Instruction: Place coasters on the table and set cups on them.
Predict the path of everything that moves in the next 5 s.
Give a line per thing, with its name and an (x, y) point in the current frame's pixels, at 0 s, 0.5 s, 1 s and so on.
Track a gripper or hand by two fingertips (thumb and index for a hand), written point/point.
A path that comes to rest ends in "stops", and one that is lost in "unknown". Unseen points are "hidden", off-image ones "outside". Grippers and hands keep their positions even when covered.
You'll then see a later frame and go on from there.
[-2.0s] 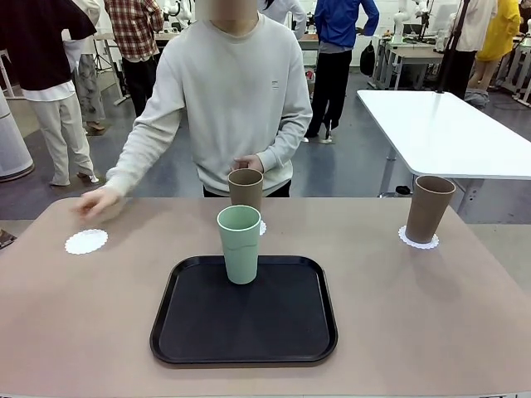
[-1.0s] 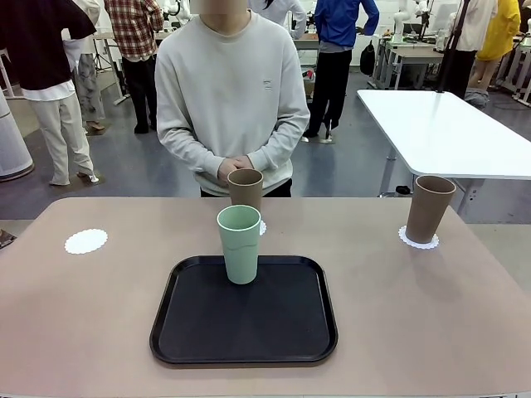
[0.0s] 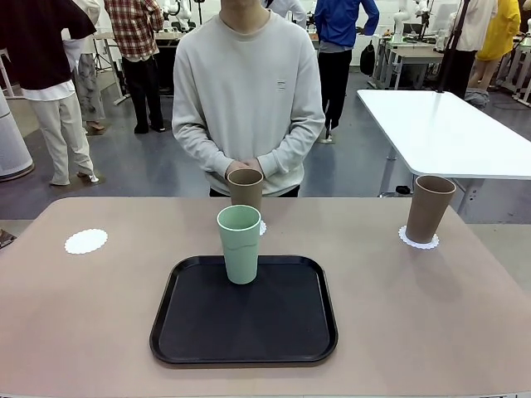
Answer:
hand on the left: (248, 167)/(251, 181) (248, 170)/(253, 182) (252, 168)/(265, 185) (253, 172)/(268, 190) (253, 177)/(262, 192) stops
hand on the right: (241, 163)/(237, 177) (247, 166)/(245, 179) (245, 165)/(245, 178) (250, 170)/(248, 183) (255, 176)/(251, 189) stops
robot's left gripper: outside outside (34, 155)/(31, 143) (108, 216)/(109, 182) (124, 237)/(126, 205) (125, 234)/(130, 200) (176, 238)/(186, 209) (168, 236)/(183, 207) (179, 253)/(190, 226) (187, 252)/(196, 225) (189, 251)/(198, 225)

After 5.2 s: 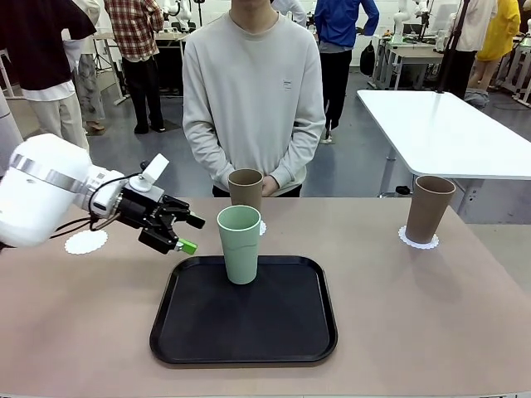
light green cup: (240, 244) (240, 244) (240, 244) (241, 244) (243, 244) (245, 243) (247, 242) (248, 242) (244, 232) (223, 209) (192, 189)
robot's left gripper: (197, 250)/(206, 226) (208, 252)/(218, 231) (210, 261)/(223, 239) (217, 262)/(230, 239) (226, 265)/(239, 242) (233, 265)/(246, 243) (243, 265)/(255, 243) (256, 258)/(259, 254) (246, 263)/(257, 243) (228, 216)/(241, 196) (224, 204)/(236, 185)

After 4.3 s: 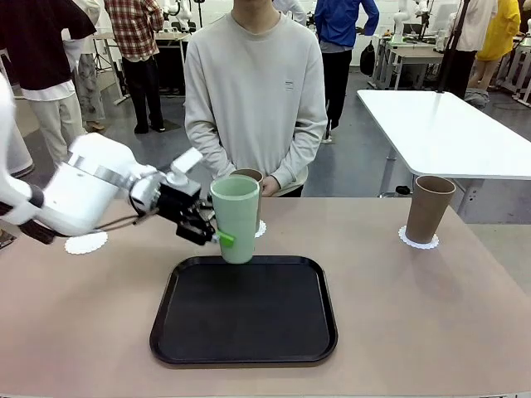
light green cup: (236, 217) (204, 197) (173, 177) (112, 167) (68, 165) (54, 168) (54, 170) (53, 174) (62, 189) (69, 201) (72, 209)
robot's left gripper: (235, 243)/(248, 222) (225, 201)/(237, 182) (186, 200)/(198, 182) (111, 187)/(118, 171) (76, 184)/(79, 169) (65, 187)/(67, 174) (65, 188)/(67, 175) (64, 193)/(68, 179) (70, 211)/(75, 195) (78, 221)/(84, 205) (79, 226)/(85, 210)

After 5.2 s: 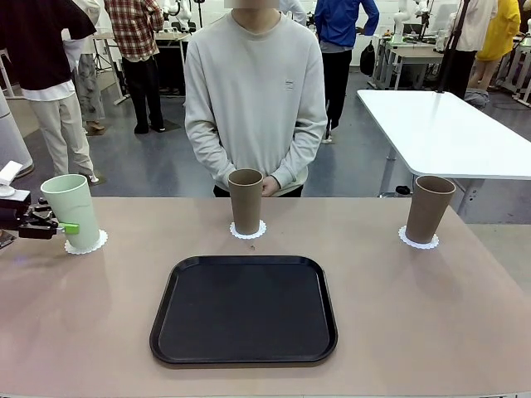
robot's left gripper: (79, 228)/(86, 212) (78, 231)/(86, 215) (79, 232)/(87, 216) (80, 233)/(88, 217) (80, 234)/(88, 216) (77, 236)/(86, 217) (72, 245)/(83, 225) (45, 234)/(54, 212) outside/(3, 189) outside outside

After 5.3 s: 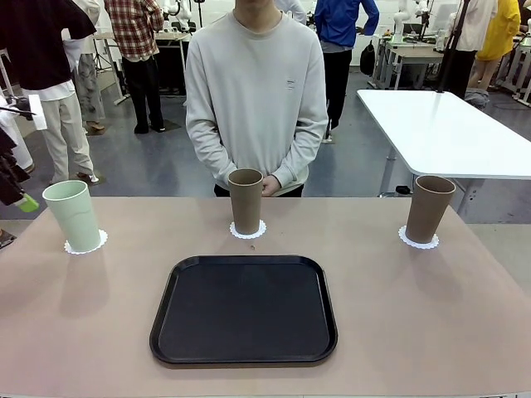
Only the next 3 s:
robot's left gripper: (33, 208)/(27, 180) (31, 206)/(25, 179) (32, 206)/(26, 179) (20, 232)/(19, 220) outside outside outside

